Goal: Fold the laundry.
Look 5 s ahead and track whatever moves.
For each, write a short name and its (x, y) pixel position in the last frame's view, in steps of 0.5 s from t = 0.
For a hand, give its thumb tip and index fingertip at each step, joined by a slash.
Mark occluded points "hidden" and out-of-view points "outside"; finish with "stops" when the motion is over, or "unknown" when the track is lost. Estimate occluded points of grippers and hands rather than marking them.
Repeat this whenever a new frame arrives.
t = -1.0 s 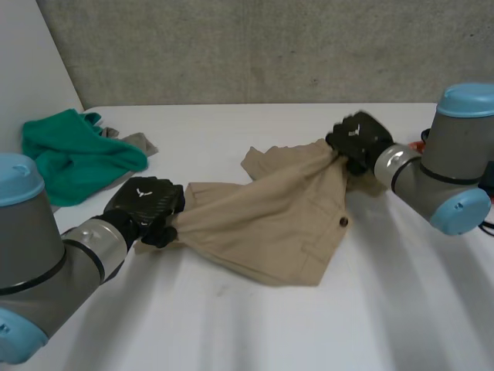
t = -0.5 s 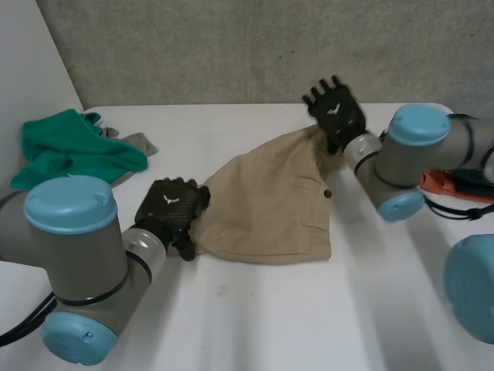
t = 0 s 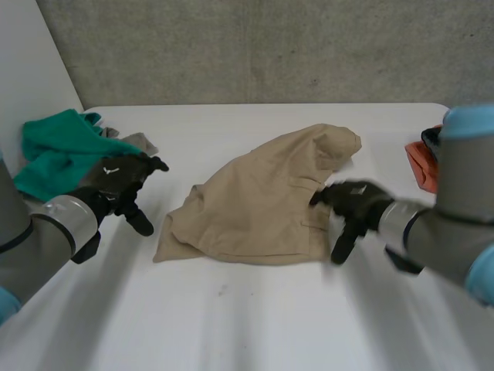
tan shorts: (264, 203) (262, 200) (259, 165) (256, 130) (253, 112) (250, 164) (248, 215) (246, 257) stops
left black-gloved robot hand: (148, 231)/(166, 169) (175, 240)/(184, 216) (159, 163)/(167, 143) (143, 85)/(151, 70) (133, 37)/(142, 23) (150, 104)/(167, 81) (167, 172)/(191, 140) (179, 226)/(209, 187) (171, 226)/(201, 191) (164, 225)/(193, 194) (160, 223)/(187, 197)
right black-gloved robot hand: (337, 260)/(312, 203) (311, 273)/(297, 225) (327, 194)/(315, 156) (343, 114)/(334, 87) (356, 67)/(347, 48) (359, 147)/(342, 126) (363, 227)/(337, 204) (365, 291)/(333, 266) (362, 292)/(332, 267) (360, 293)/(330, 269) (358, 292)/(329, 269)

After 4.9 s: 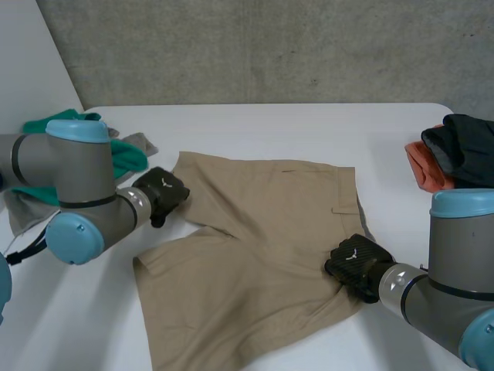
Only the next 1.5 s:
left black-gloved robot hand: (157, 224)/(186, 197) (170, 216)/(191, 195) (164, 215)/(185, 188) (144, 220)/(171, 180)

